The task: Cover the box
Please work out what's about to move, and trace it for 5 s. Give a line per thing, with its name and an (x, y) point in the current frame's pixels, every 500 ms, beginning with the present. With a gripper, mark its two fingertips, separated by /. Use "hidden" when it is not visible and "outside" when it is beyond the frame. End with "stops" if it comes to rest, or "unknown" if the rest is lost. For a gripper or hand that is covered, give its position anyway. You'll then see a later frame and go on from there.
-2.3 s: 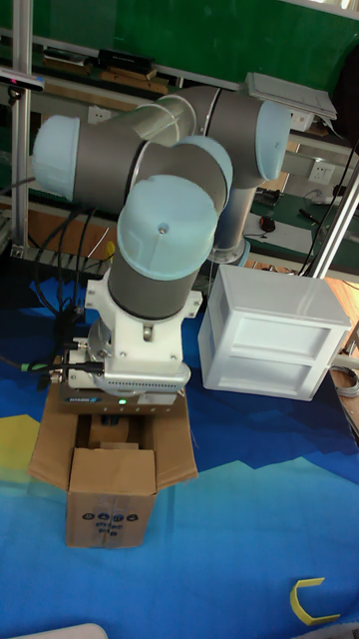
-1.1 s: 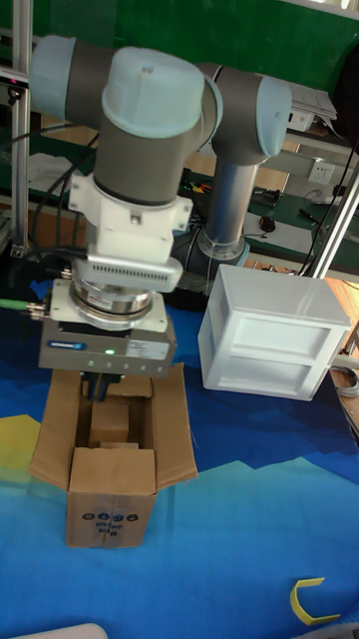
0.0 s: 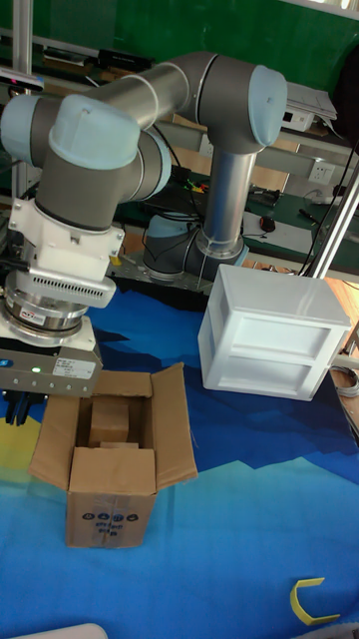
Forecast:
brown cardboard box: (113, 454) (113, 454) (114, 454) (118, 454) (122, 454) stops
two-finger robot gripper: (10, 423)/(20, 424) (18, 421)/(29, 422) (28, 420)/(39, 422) (40, 421)/(51, 422) (52, 421)/(63, 422) (68, 421)/(79, 422) (89, 431)/(99, 432) (93, 440)/(104, 440) (98, 448)/(108, 449) (96, 454)/(107, 455) (95, 458)/(105, 459)

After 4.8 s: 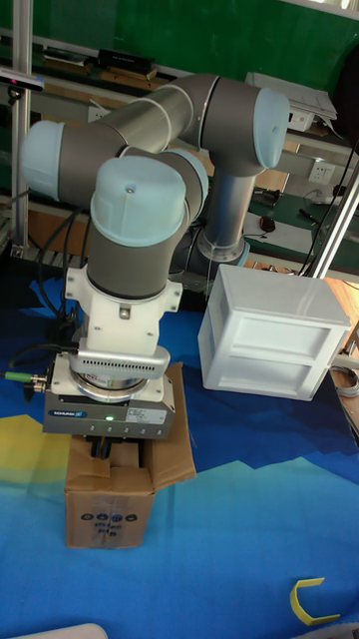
two-finger robot gripper: (95, 457)/(105, 458) (95, 460)/(105, 461) (95, 463)/(105, 464) (97, 461)/(107, 462) (101, 457)/(111, 458) (111, 442)/(122, 443) (125, 432)/(136, 433) (164, 423)/(174, 424) (202, 415)/(212, 416) (202, 417)/(212, 418) (177, 423)/(187, 424)

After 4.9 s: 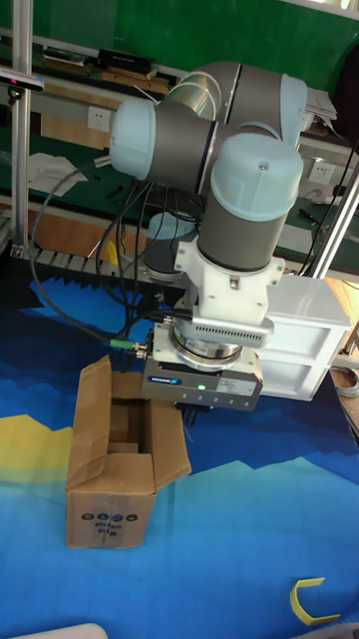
brown cardboard box: (122, 453) (116, 452) (112, 452) (110, 454) (112, 457) (114, 460) (113, 459) (112, 456) stops
two-finger robot gripper: (181, 424)/(190, 426) (163, 416)/(173, 417) (140, 416)/(150, 417) (118, 423)/(128, 425) (118, 435)/(128, 436) (118, 446)/(127, 447) (119, 441)/(128, 442) (120, 429)/(130, 430) (119, 420)/(129, 421) (113, 417)/(124, 418) (108, 414)/(118, 415)

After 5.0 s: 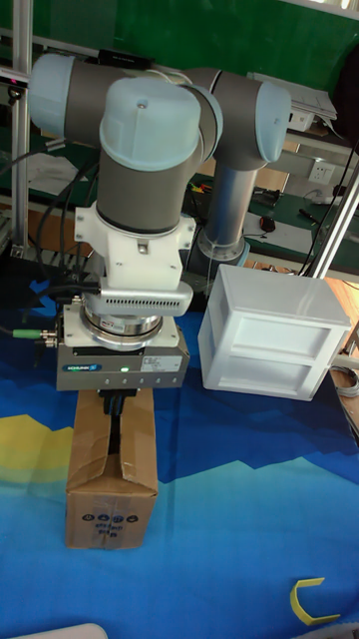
two-finger robot gripper: (108, 414)/(118, 415) (99, 418)/(123, 417) (91, 421)/(128, 419) (92, 423)/(129, 422) (93, 426)/(129, 425) (93, 429)/(130, 427) (96, 433)/(132, 432) (102, 437)/(127, 436) (106, 439)/(122, 439) (106, 440)/(120, 440) (106, 441)/(117, 441)

